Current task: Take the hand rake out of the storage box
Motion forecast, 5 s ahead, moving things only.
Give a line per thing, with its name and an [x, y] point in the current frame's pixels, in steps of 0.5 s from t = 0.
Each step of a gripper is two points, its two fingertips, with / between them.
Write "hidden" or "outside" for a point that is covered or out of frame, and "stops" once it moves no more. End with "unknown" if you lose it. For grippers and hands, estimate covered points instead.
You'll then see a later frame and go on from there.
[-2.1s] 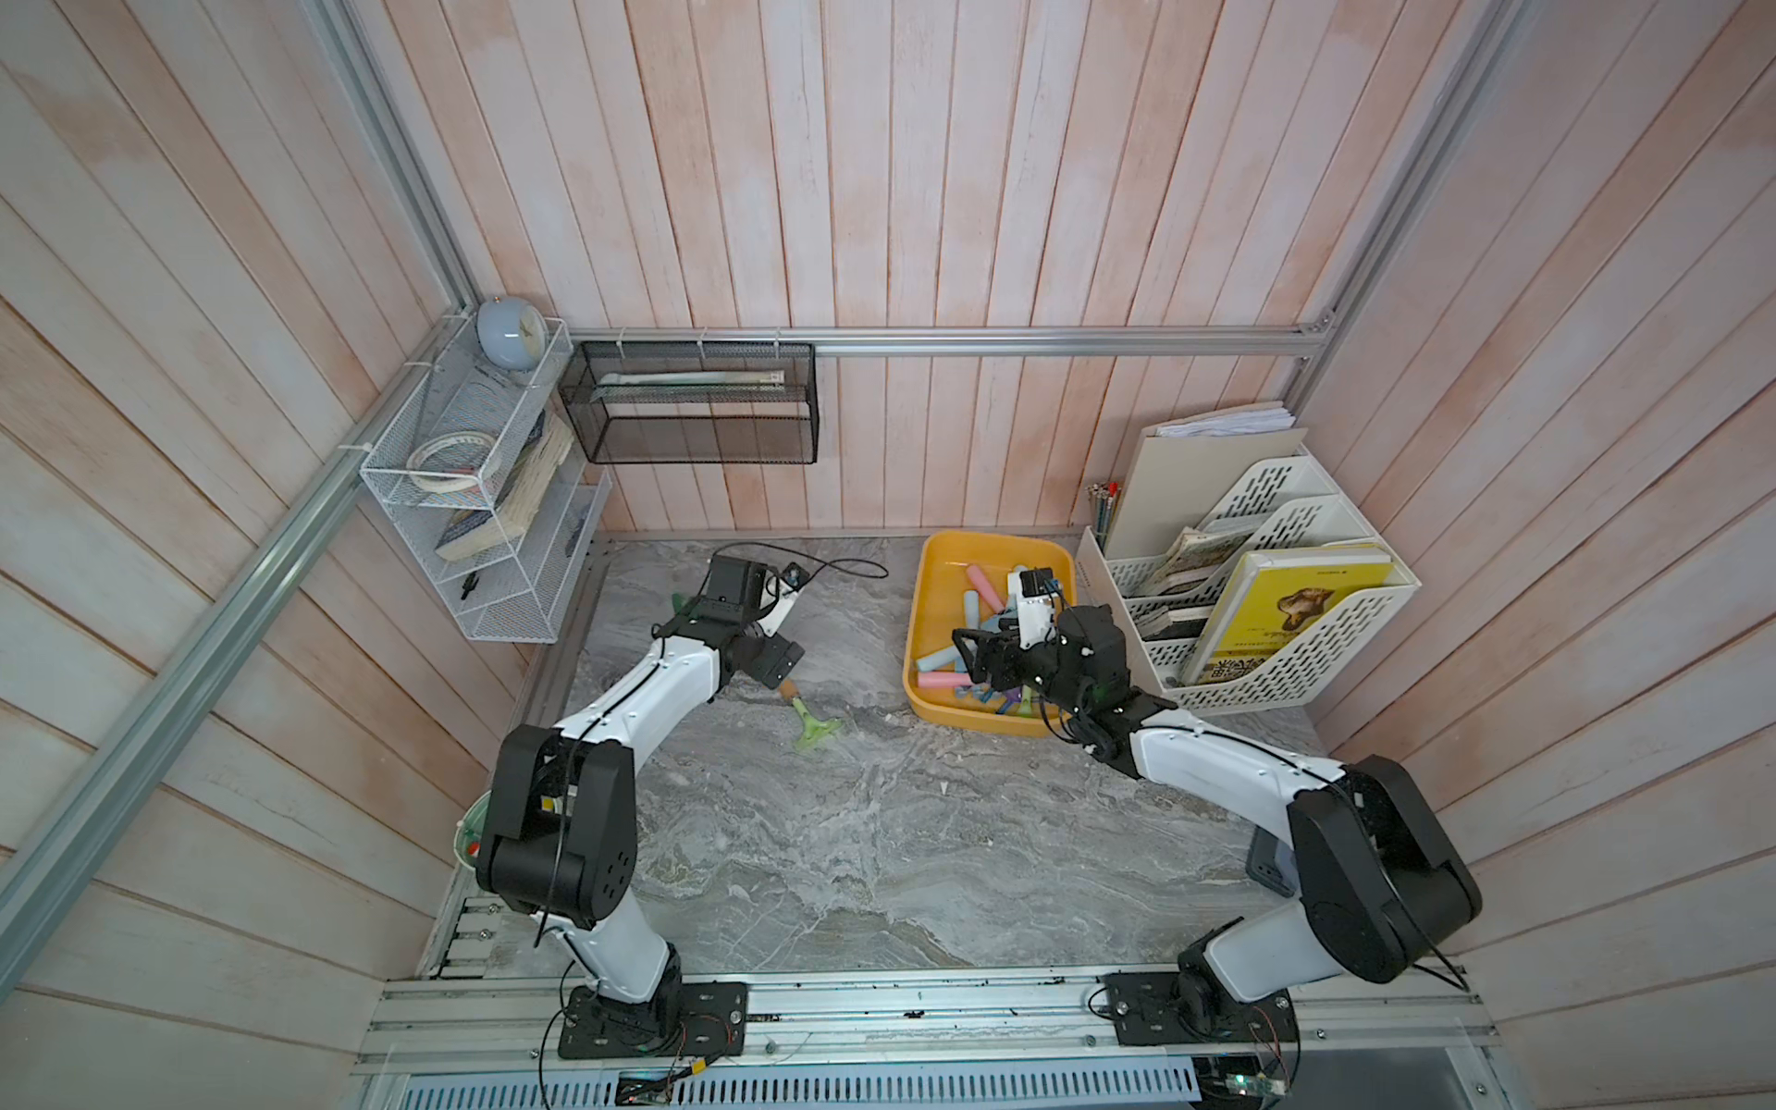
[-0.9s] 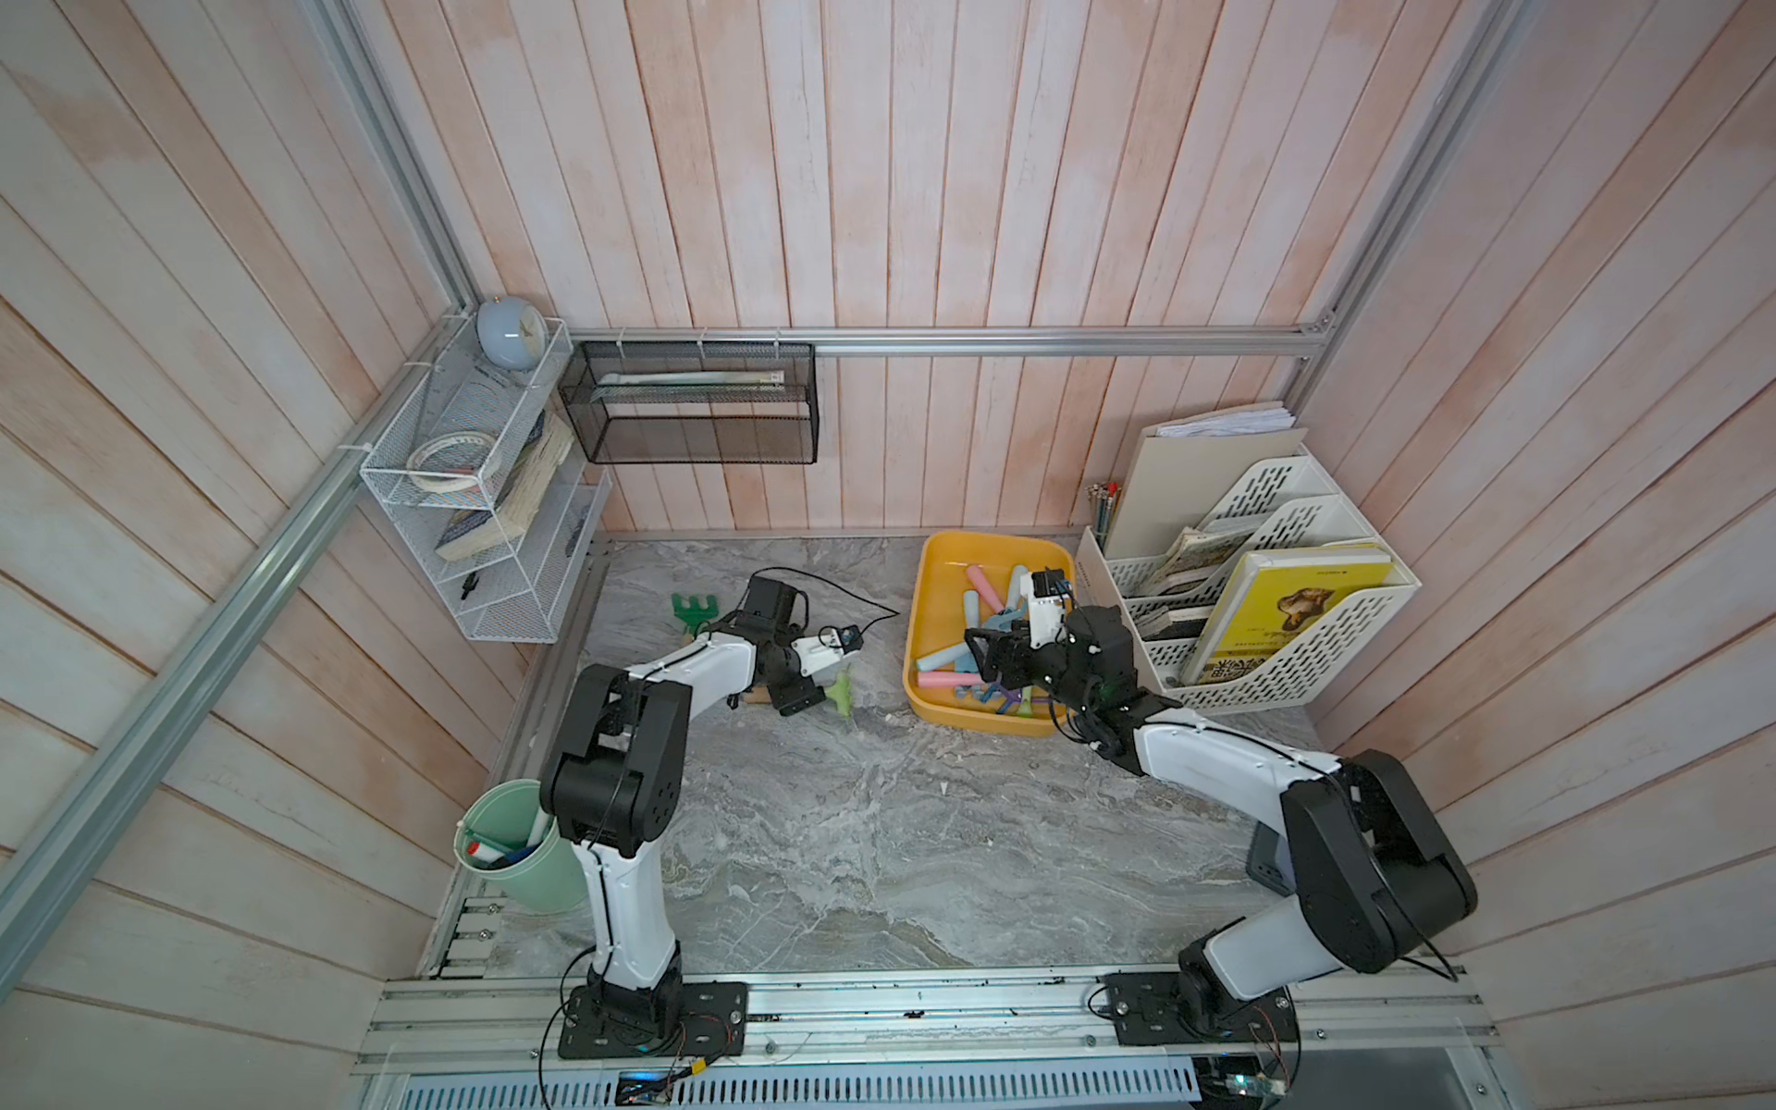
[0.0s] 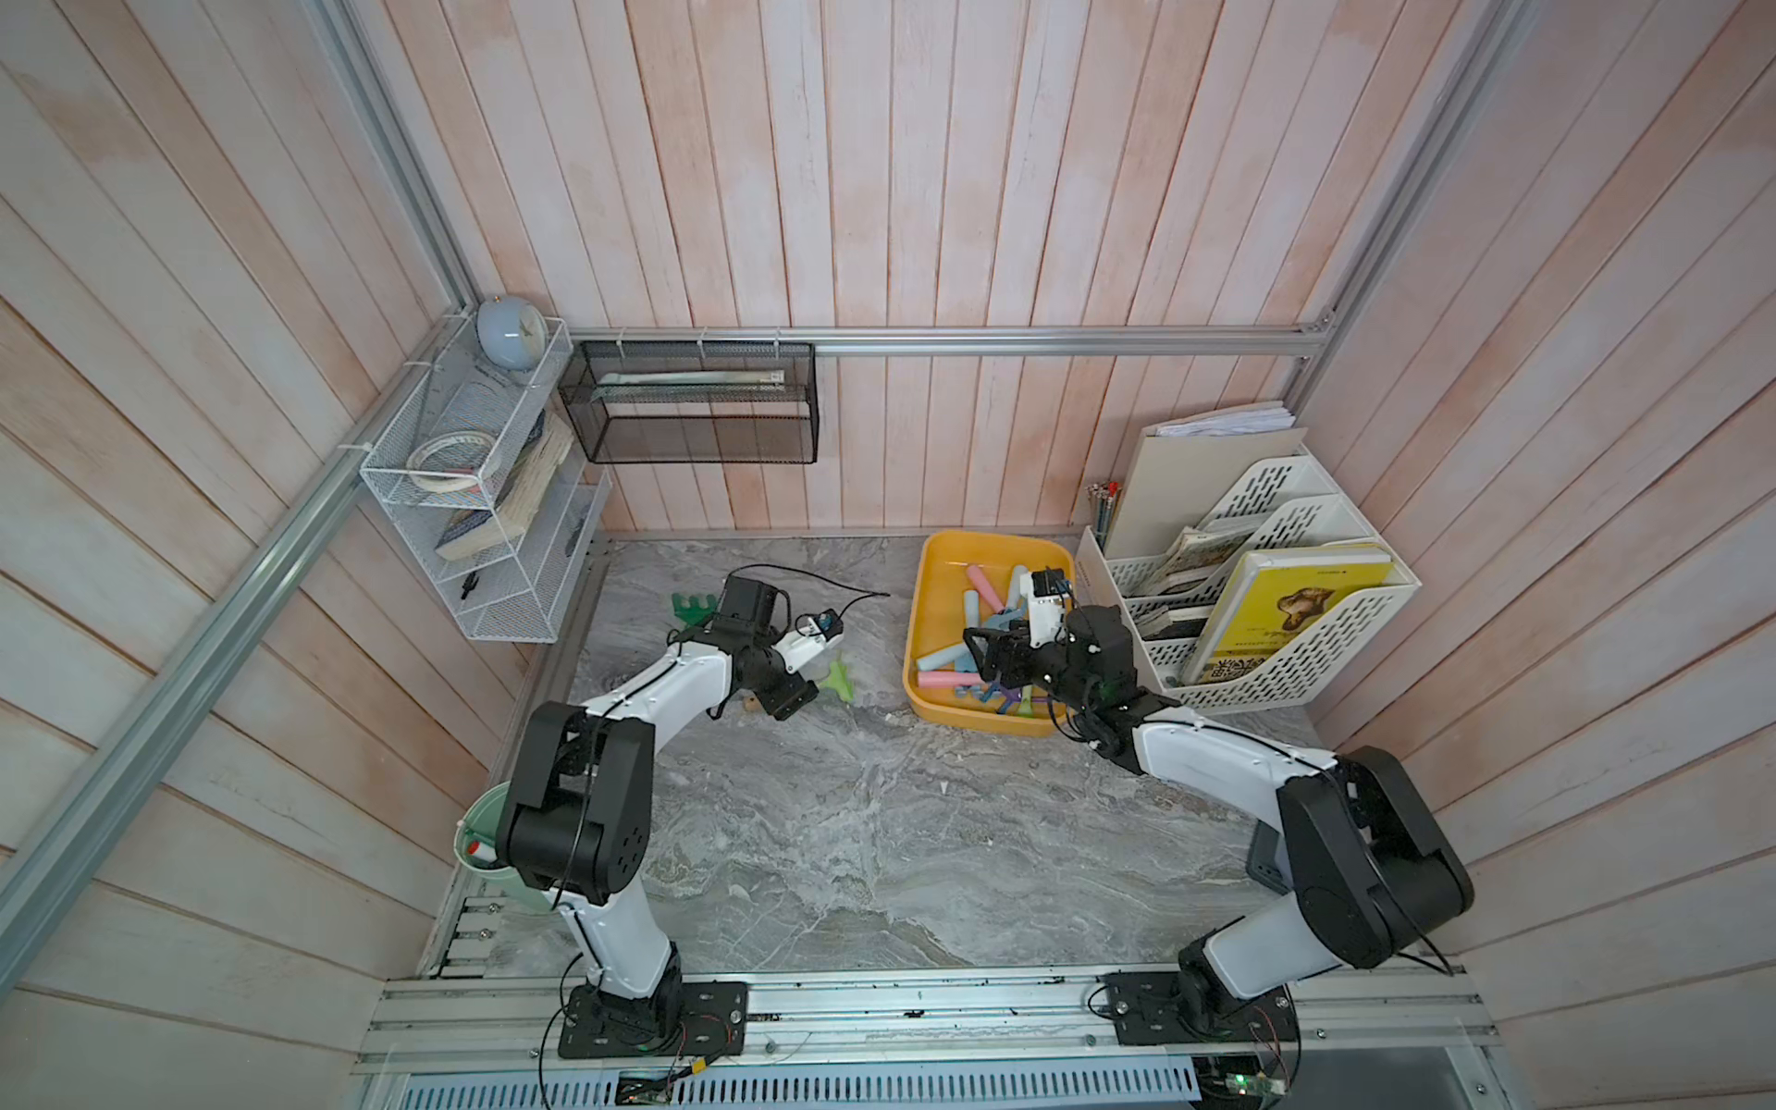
light green rake with wooden handle: [802, 691] [802, 683] [784, 667] [766, 651] [752, 638] stops
robot's left gripper: [789, 662]/[813, 699] [791, 682]/[800, 696] [766, 662]/[777, 668] [754, 652]/[767, 653] [744, 649]/[758, 650] [720, 636]/[779, 639] [719, 546]/[779, 533] [869, 570]/[931, 591] [913, 594]/[970, 623] [946, 627]/[973, 648] [950, 630]/[967, 650]
robot's right gripper: [965, 633]/[1008, 625] [967, 641]/[1010, 633] [969, 640]/[1012, 633] [969, 644]/[1013, 637] [970, 644]/[1013, 637] [970, 643]/[1015, 636] [990, 629]/[1041, 625] [1010, 627]/[1064, 629] [1019, 629]/[1074, 633] [1042, 627]/[1096, 636] [1044, 633]/[1097, 644]

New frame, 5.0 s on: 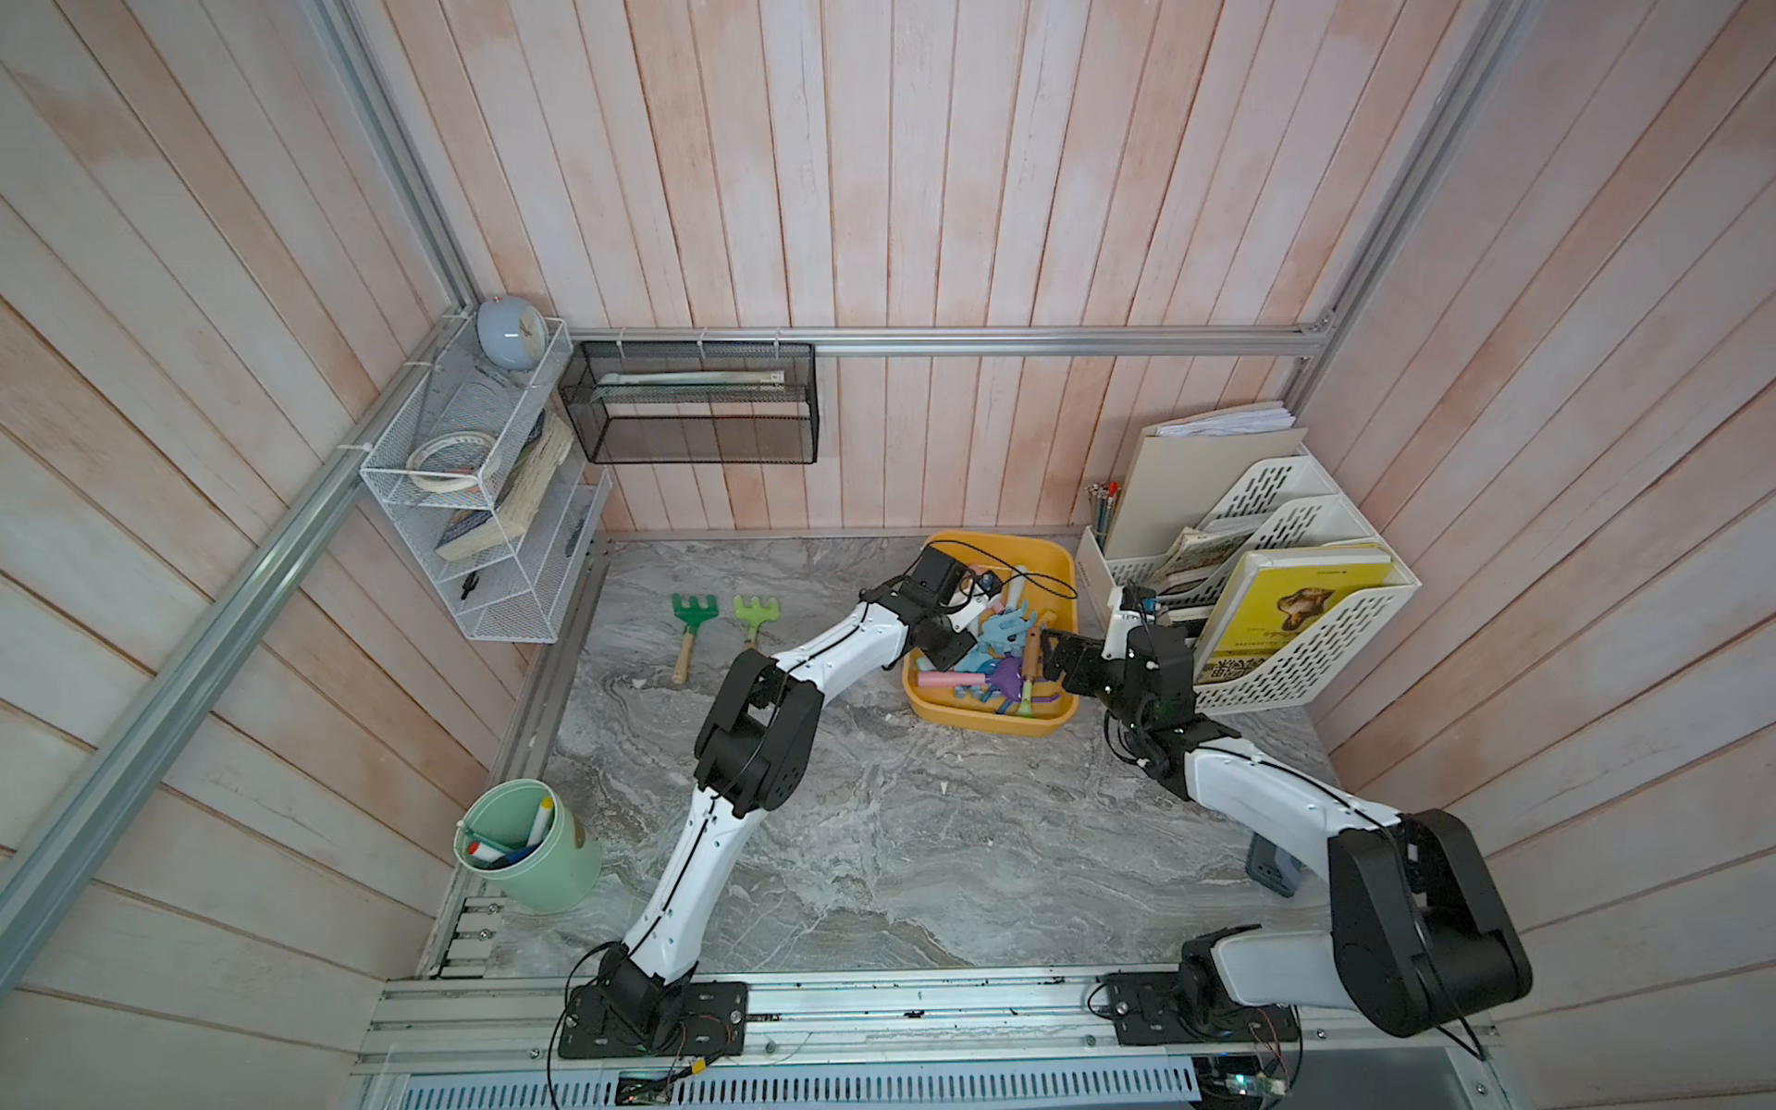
light blue hand fork: [971, 641] [974, 635] [972, 605] [906, 610] [824, 624] [810, 629] stops
robot's left gripper: [950, 630]/[967, 650] [958, 646]/[966, 656] [950, 628]/[960, 638] [825, 604]/[839, 606] [805, 638]/[818, 639] [798, 652]/[822, 652] [783, 632]/[825, 631] [735, 633]/[781, 627] [740, 644]/[768, 642] [739, 637]/[757, 636] [728, 636]/[745, 635]

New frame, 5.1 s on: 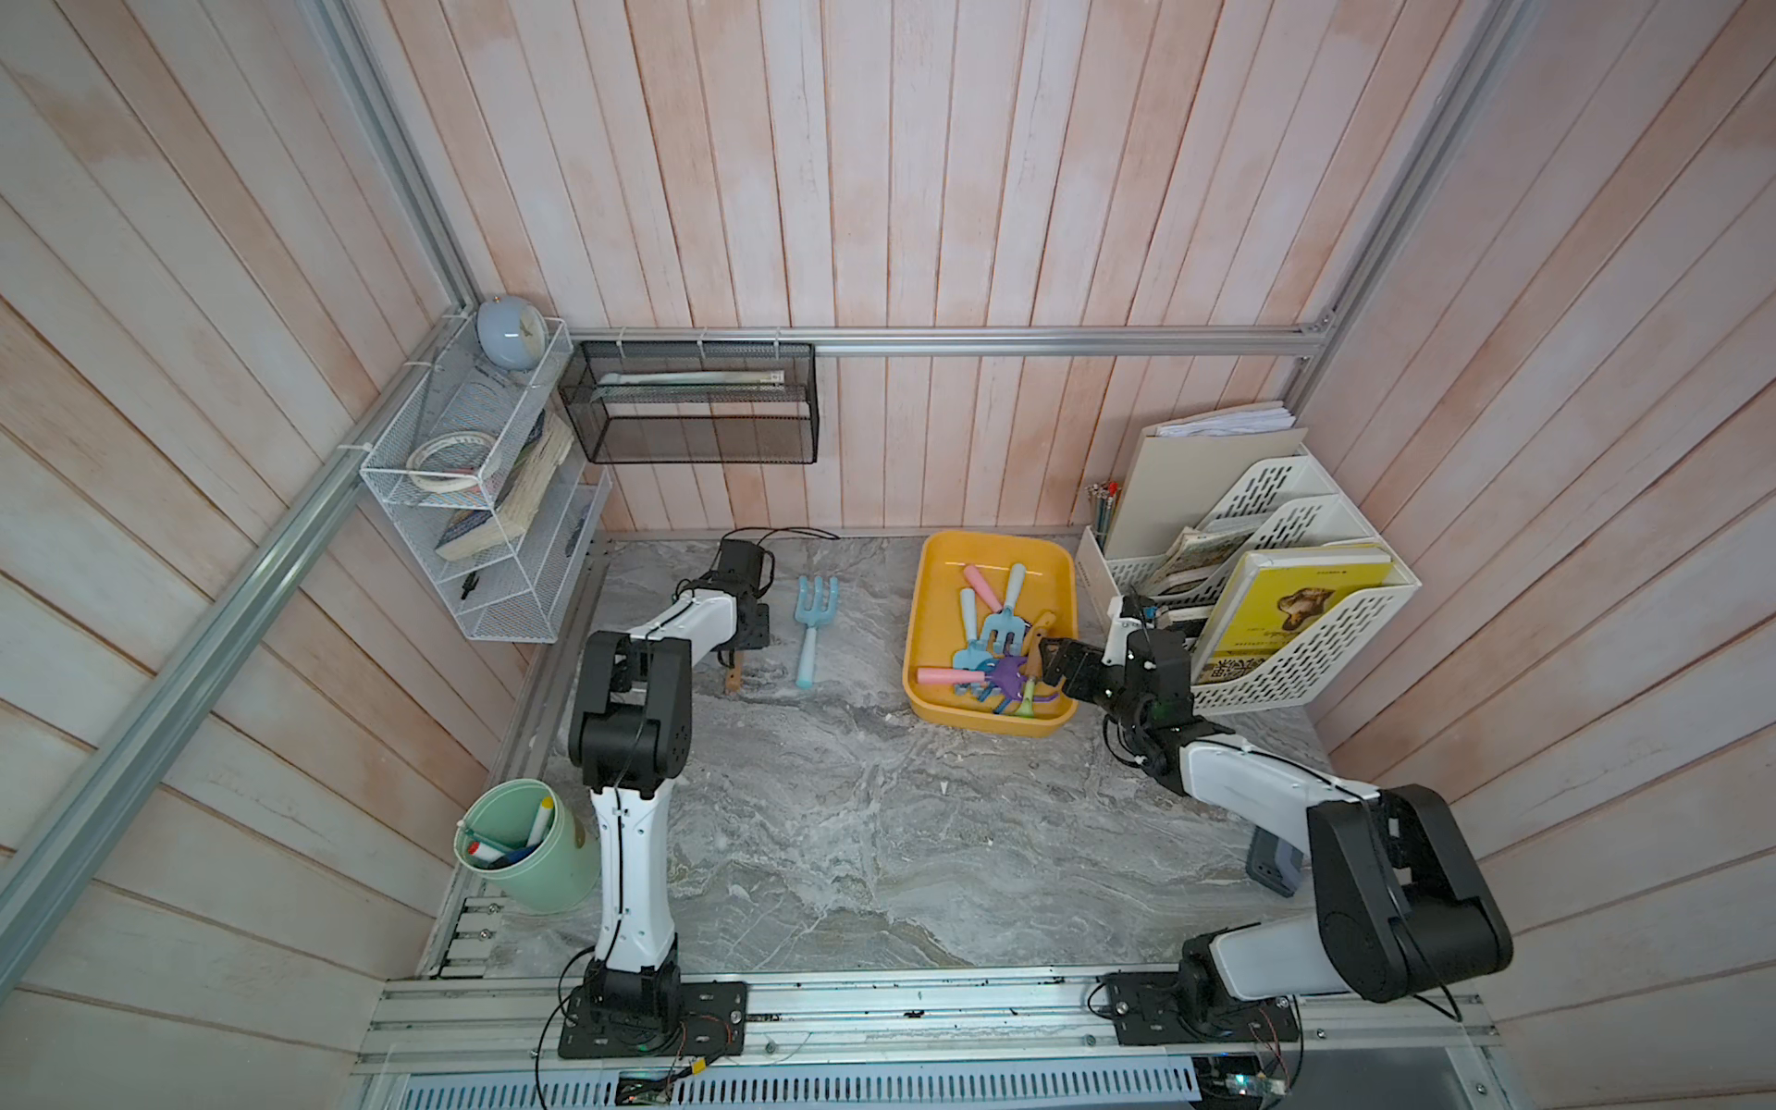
robot's left gripper: [725, 636]/[749, 635] [796, 578]/[859, 582] [846, 637]/[898, 643] [851, 637]/[895, 643] [798, 616]/[848, 617] [794, 644]/[831, 644] [792, 657]/[811, 655] [780, 664]/[802, 660] [769, 624]/[829, 616] [962, 556]/[1018, 567] [951, 605]/[986, 611]

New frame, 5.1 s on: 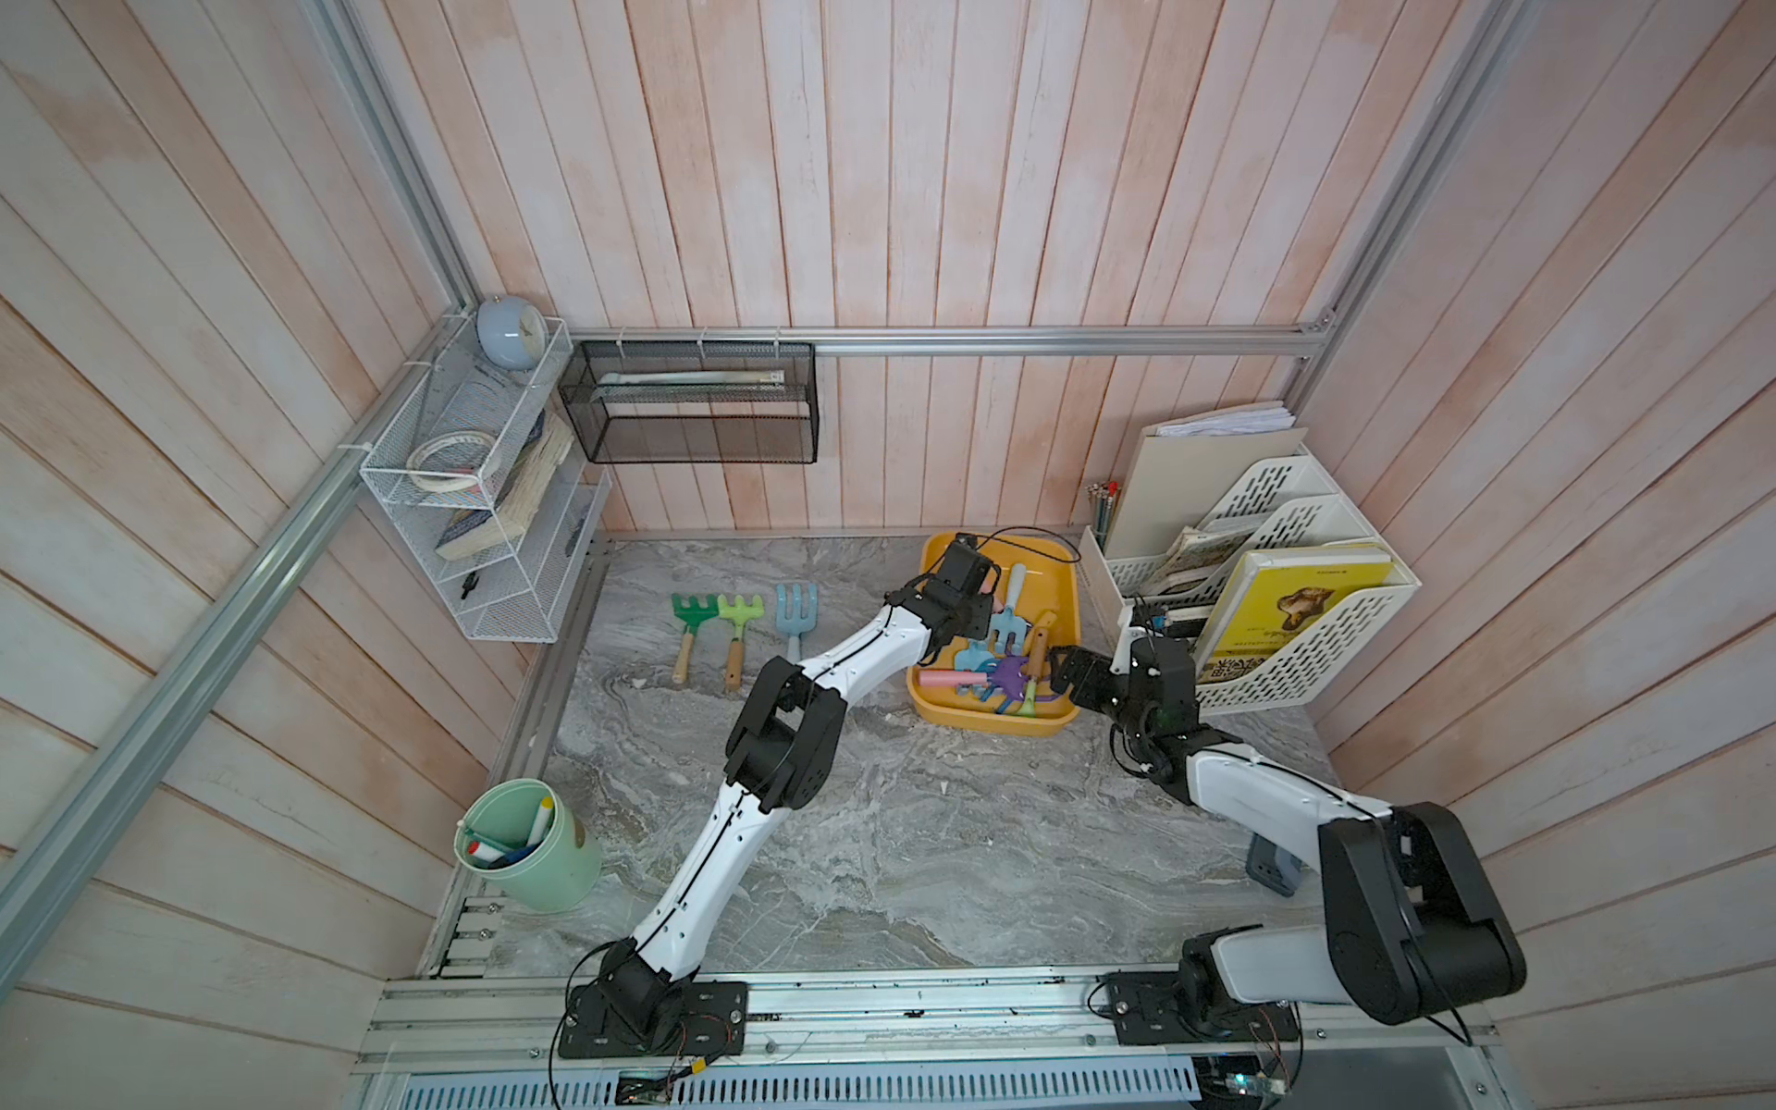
robot's left gripper: [951, 604]/[984, 610] [962, 609]/[985, 615] [976, 618]/[985, 622] [962, 624]/[995, 640] [967, 626]/[980, 632] [946, 599]/[977, 615] [939, 638]/[951, 673] [951, 649]/[955, 674] [955, 663]/[957, 694] [958, 671]/[959, 688] [957, 659]/[959, 676]

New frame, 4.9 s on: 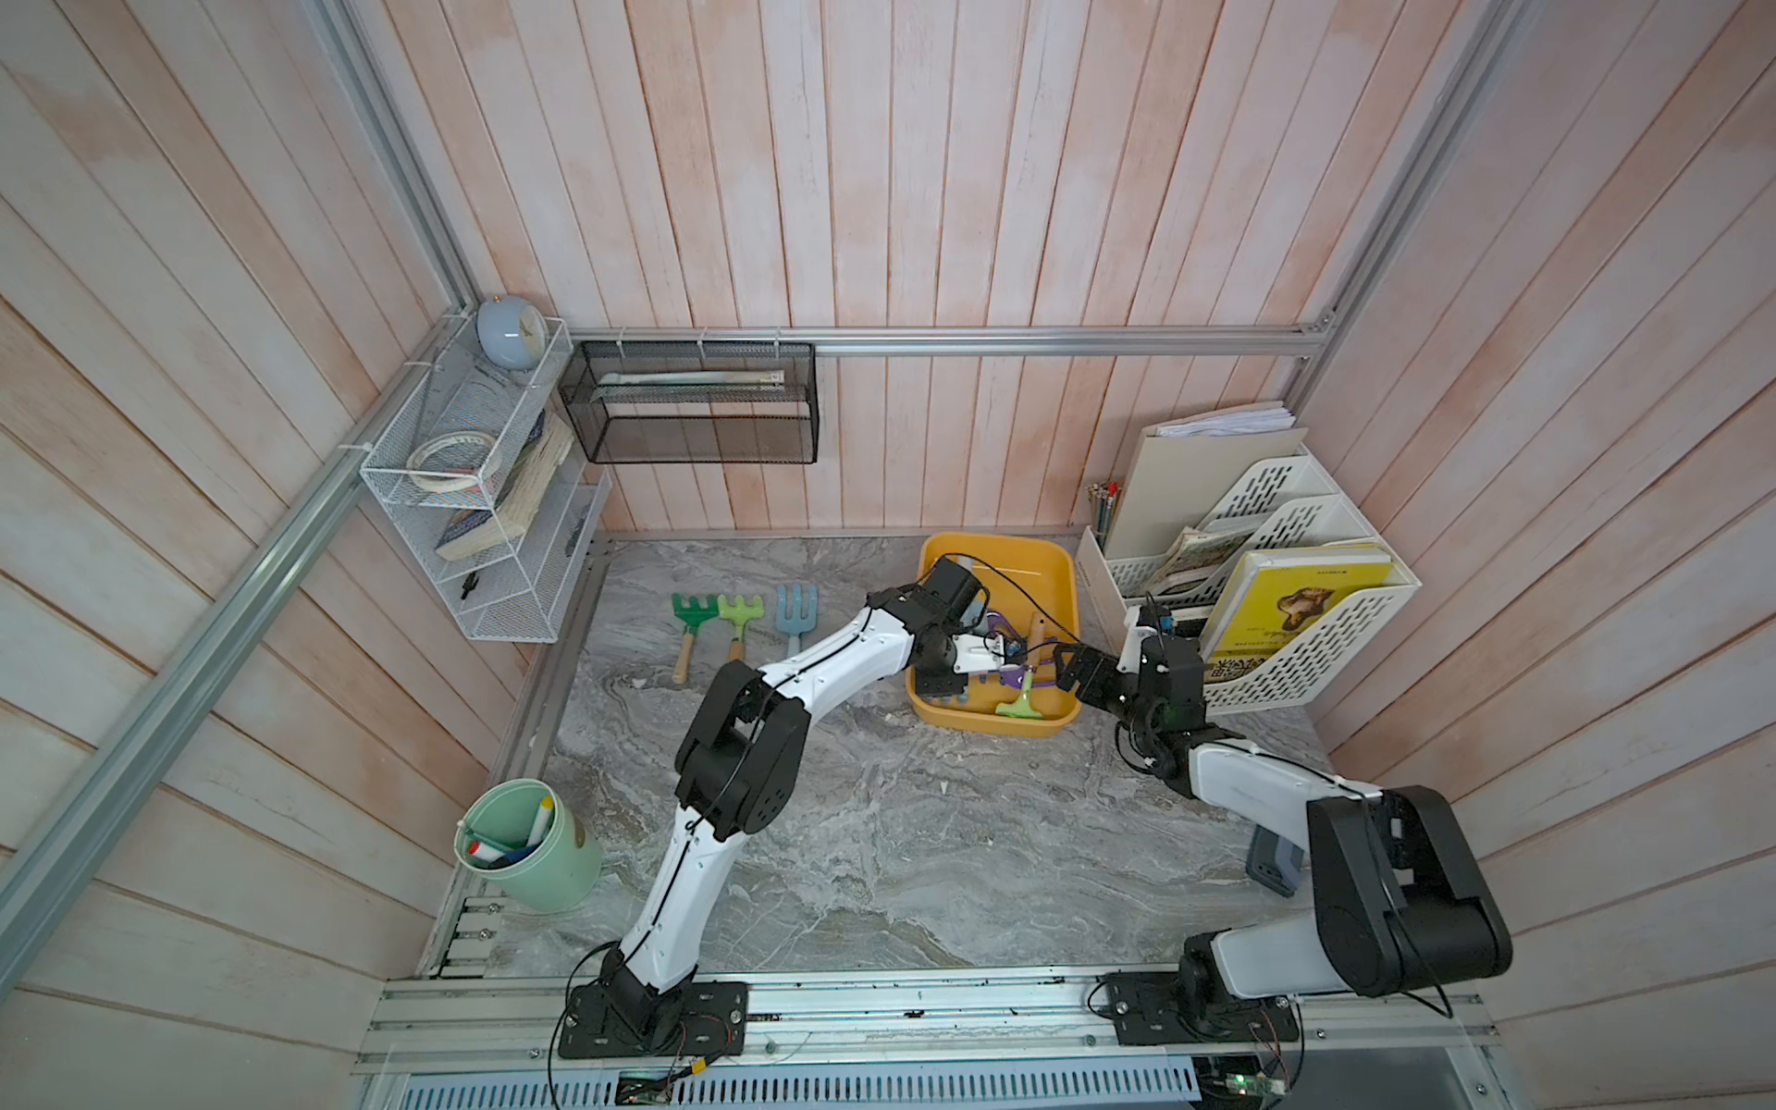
purple fork with pink handle: [985, 658] [991, 647] [996, 639] [1001, 631] [1003, 629] [1005, 627] [991, 599] [844, 597] [848, 623] stops
robot's left gripper: [957, 665]/[958, 682] [961, 644]/[964, 660] [967, 634]/[974, 654] [959, 630]/[969, 651] [956, 625]/[968, 650] [956, 641]/[962, 655] [941, 627]/[952, 640] [834, 649]/[850, 650] [839, 672]/[854, 672] [835, 677]/[861, 677] [832, 643]/[865, 641]

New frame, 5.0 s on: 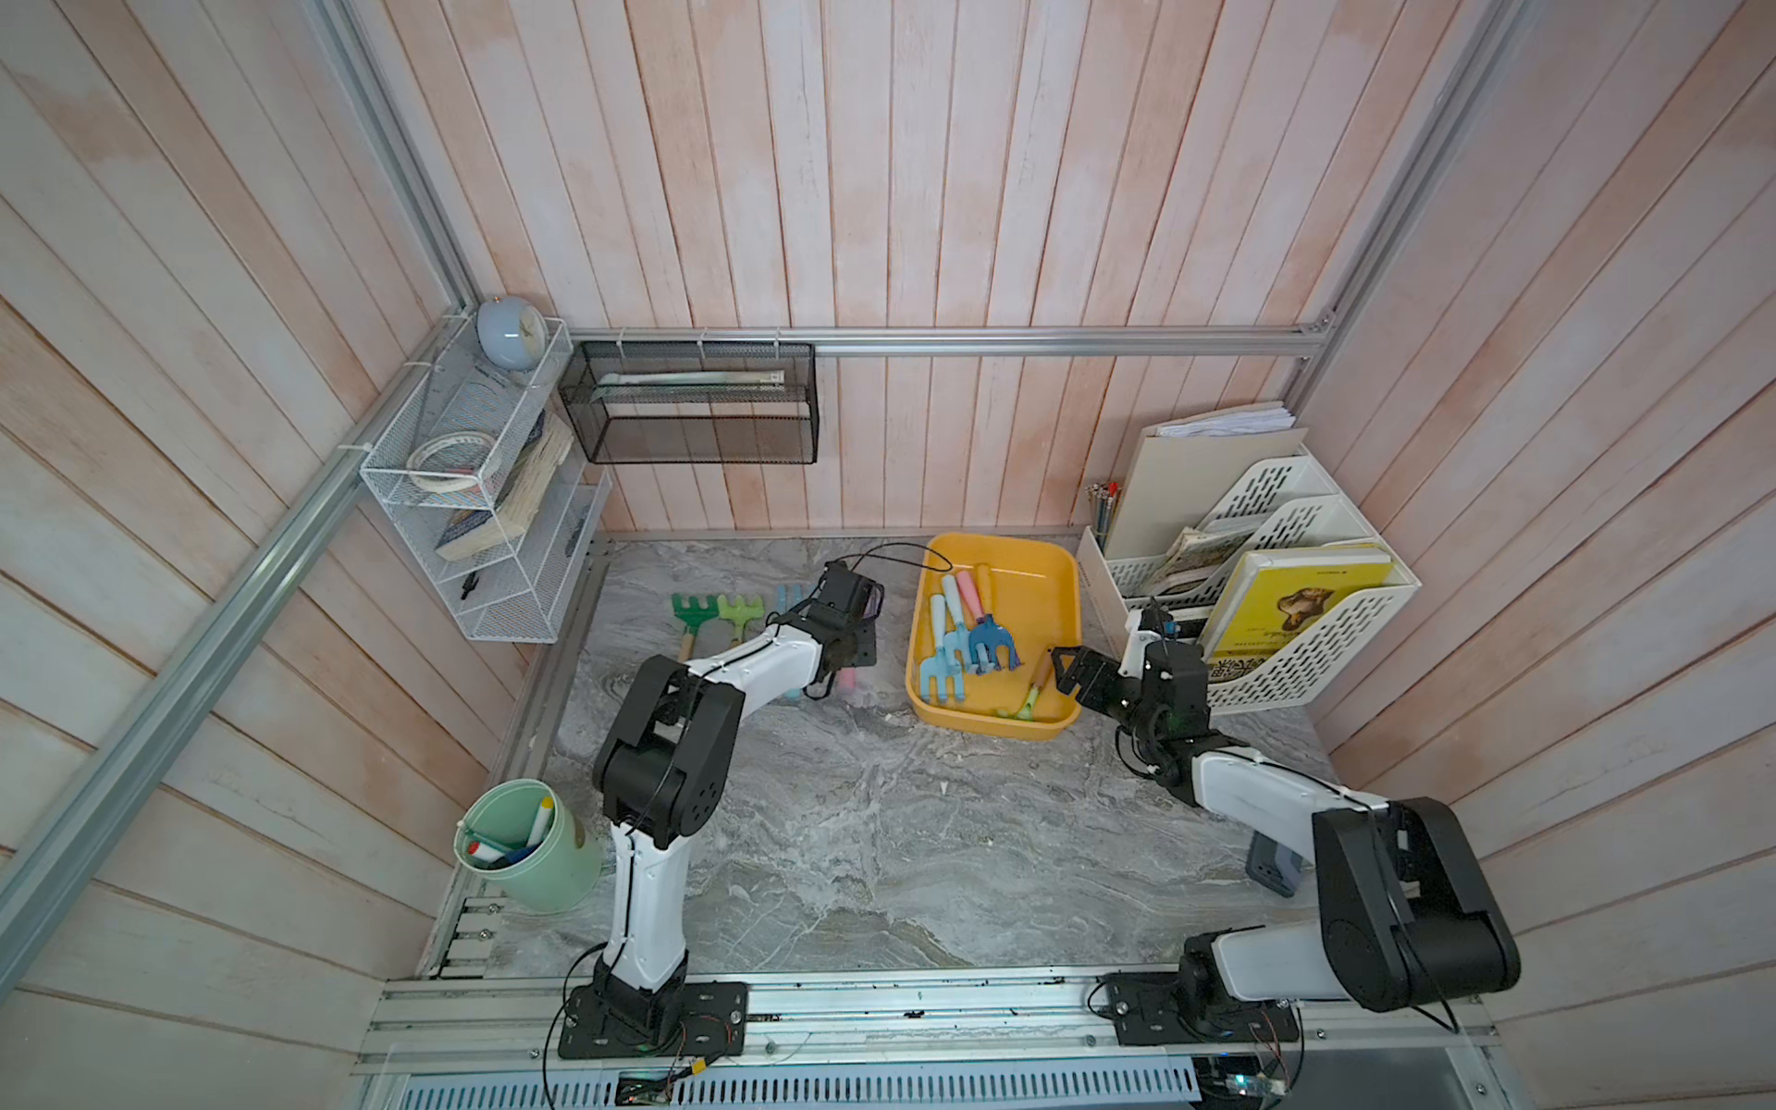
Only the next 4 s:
dark blue rake with yellow handle: [988, 624] [988, 624] [988, 624] [988, 624] [988, 624] [991, 623] [999, 620] [1002, 604] [947, 722]
robot's left gripper: [832, 643]/[865, 641] [820, 653]/[859, 651] [845, 655]/[862, 657] [833, 660]/[856, 661] [817, 571]/[883, 573] [740, 625]/[806, 624] [731, 617]/[798, 616] [726, 622]/[792, 619] [686, 654]/[746, 632]
robot's right gripper: [1055, 651]/[1101, 671] [1055, 652]/[1100, 672] [1054, 652]/[1100, 672] [1054, 652]/[1099, 672] [1048, 652]/[1091, 669] [982, 574]/[1020, 580] [985, 591]/[1007, 592] [985, 583]/[999, 583] [864, 737]/[867, 716]

